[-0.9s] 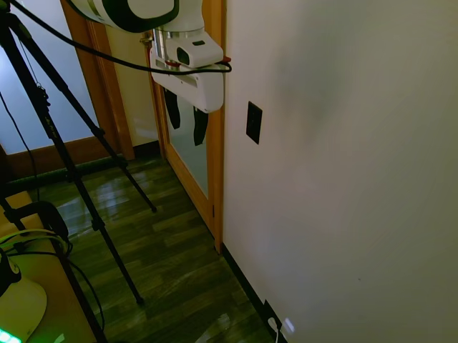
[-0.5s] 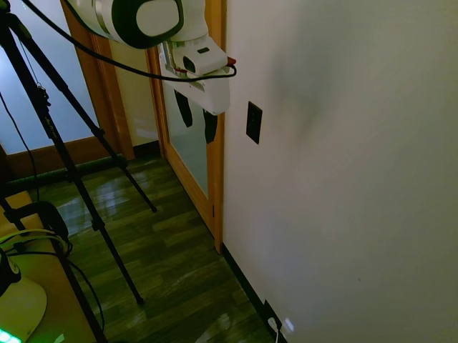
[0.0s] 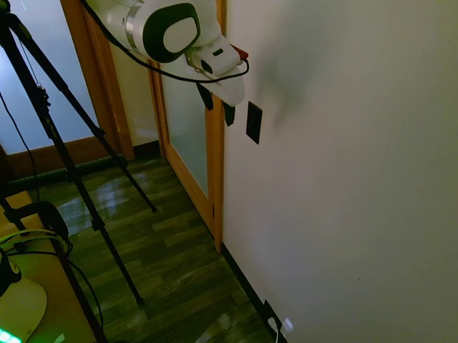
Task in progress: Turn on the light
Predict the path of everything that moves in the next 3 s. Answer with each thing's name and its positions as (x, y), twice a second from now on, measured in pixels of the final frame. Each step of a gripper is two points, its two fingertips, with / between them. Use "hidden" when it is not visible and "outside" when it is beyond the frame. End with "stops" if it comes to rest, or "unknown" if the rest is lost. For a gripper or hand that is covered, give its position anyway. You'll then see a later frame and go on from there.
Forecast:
robot gripper: (210, 110)/(229, 126) (223, 116)/(237, 127) (236, 121)/(245, 128) (249, 126)/(253, 129) (250, 130)/(253, 133) (249, 126)/(252, 128) (240, 126)/(243, 126)

